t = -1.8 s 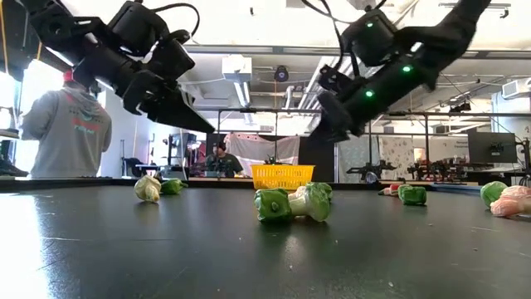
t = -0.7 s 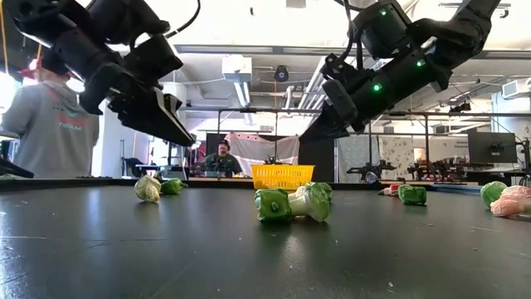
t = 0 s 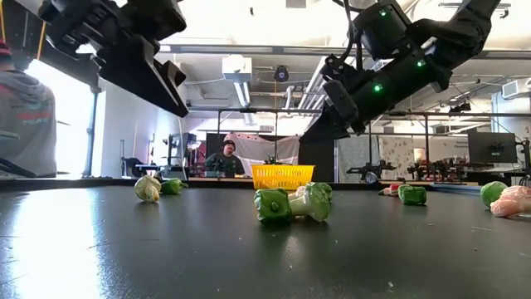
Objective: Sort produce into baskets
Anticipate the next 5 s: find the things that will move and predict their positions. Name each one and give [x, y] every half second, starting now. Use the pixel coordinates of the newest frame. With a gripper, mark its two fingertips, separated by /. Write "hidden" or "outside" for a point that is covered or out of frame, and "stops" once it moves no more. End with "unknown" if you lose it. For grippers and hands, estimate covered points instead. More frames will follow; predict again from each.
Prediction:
left gripper: [183, 117]/[188, 112] [180, 117]/[185, 112] [177, 132]/[182, 128] [167, 145]/[172, 142] [171, 142]/[175, 139] [171, 150]/[175, 149] [168, 169]/[173, 166] [163, 192]/[173, 189] [168, 188]/[175, 185] outside outside

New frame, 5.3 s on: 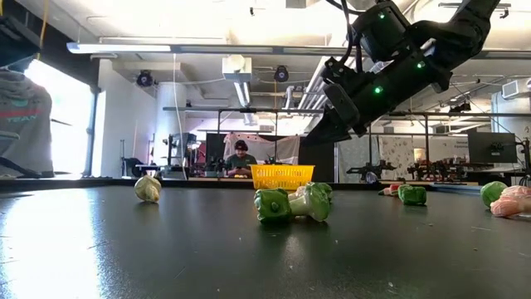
left gripper: outside outside outside outside [60, 116]/[71, 112] [204, 128]/[209, 124] [248, 97]/[251, 93] [244, 106]/[246, 102] [239, 115]/[242, 111] [235, 124]/[238, 120] [230, 127]/[233, 124]
right gripper: [304, 145]/[302, 141] [304, 145]/[302, 141] [304, 145]/[302, 141] [304, 145]/[302, 141] [304, 145]/[302, 141] [305, 145]/[303, 142] [323, 145]/[319, 140] [325, 156]/[318, 153] [327, 168]/[317, 166] [329, 180]/[316, 179] [328, 187]/[318, 183]

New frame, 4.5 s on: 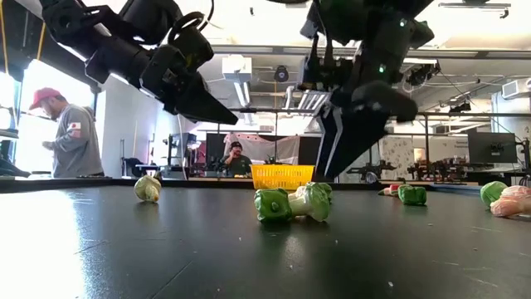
small green pepper: [320, 194] [318, 186] [311, 177] [291, 158] [271, 140] [208, 107] [134, 70] [61, 33] hidden hidden hidden
left gripper: [235, 124]/[238, 120] [230, 127]/[233, 124] [230, 129]/[233, 126] [249, 124]/[252, 120] [267, 119]/[270, 115] [207, 92]/[214, 87] [129, 59]/[139, 54] [50, 27]/[65, 21] outside outside outside
right gripper: [329, 180]/[316, 179] [328, 187]/[318, 183] [323, 188]/[316, 183] [301, 171]/[295, 165] [279, 154]/[274, 147] [273, 147]/[268, 141] [271, 143]/[266, 138] [270, 140]/[265, 135] [284, 160]/[275, 156] [299, 180]/[285, 176] [310, 196]/[293, 192]

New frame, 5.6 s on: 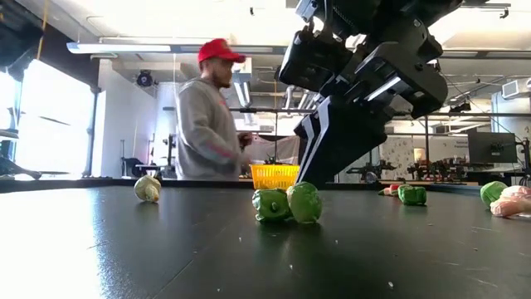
white garlic bulb: [148, 189] [148, 189] [148, 189] [148, 189] [148, 189] [149, 188] [156, 187] [170, 183] [191, 169] [227, 127] [248, 109]
left gripper: outside outside outside [145, 131]/[158, 130] [145, 165]/[158, 163] [145, 181]/[156, 178] [150, 182]/[158, 179] [162, 179]/[169, 176] [183, 166]/[188, 162] [220, 126]/[225, 122] [242, 108]/[246, 106]
right gripper: [300, 195]/[293, 190] [300, 195]/[295, 190] [310, 184]/[305, 178] [320, 172]/[314, 166] [320, 172]/[314, 166] [320, 172]/[314, 166] [326, 175]/[319, 169] [330, 181]/[323, 173] [323, 179]/[317, 171] [315, 162]/[311, 156] [313, 160]/[308, 154]

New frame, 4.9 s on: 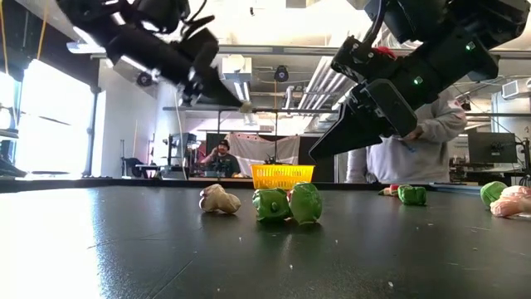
white garlic bulb: [246, 107] [259, 117] [271, 133] [275, 161] hidden hidden hidden hidden hidden hidden hidden
left gripper: [239, 106]/[243, 104] [254, 116]/[257, 114] [266, 131]/[269, 129] [267, 157]/[272, 154] [265, 148]/[269, 146] [260, 138]/[264, 136] [255, 125]/[258, 122] [247, 111]/[250, 107] [245, 104]/[247, 100] [246, 101]/[249, 97] [245, 106]/[248, 102]
right gripper: [314, 160]/[309, 154] [313, 160]/[308, 153] [312, 160]/[307, 153] [313, 160]/[309, 155] [313, 161]/[309, 155] [314, 163]/[310, 157] [320, 172]/[316, 167] [330, 166]/[327, 162] [345, 150]/[341, 145] [377, 138]/[365, 135] [399, 159]/[383, 157]

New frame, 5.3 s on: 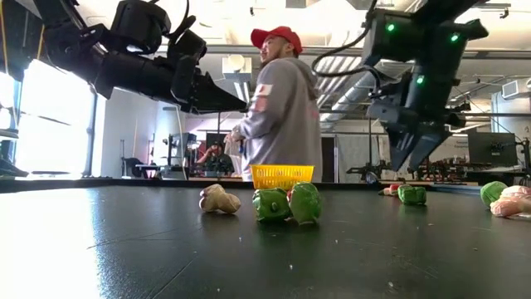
small red vegetable: [394, 190] [394, 190] hidden hidden [402, 163] [397, 135] [337, 124] [293, 141] hidden hidden hidden
small green cucumber: [389, 192] [389, 192] [389, 192] [384, 191] [376, 189] stops
left gripper: [245, 109]/[247, 105] [243, 113]/[246, 109] [242, 108]/[245, 103] [230, 98]/[232, 93] [209, 91]/[211, 86] [203, 90]/[206, 85] stops
right gripper: [412, 171]/[393, 170] [396, 172]/[383, 174] [397, 186]/[388, 186] [399, 184]/[391, 183] [394, 171]/[388, 170] [387, 139]/[381, 138] [329, 123]/[325, 121] [287, 139]/[283, 136] [292, 150]/[287, 146] [306, 150]/[300, 146] [320, 151]/[314, 146]

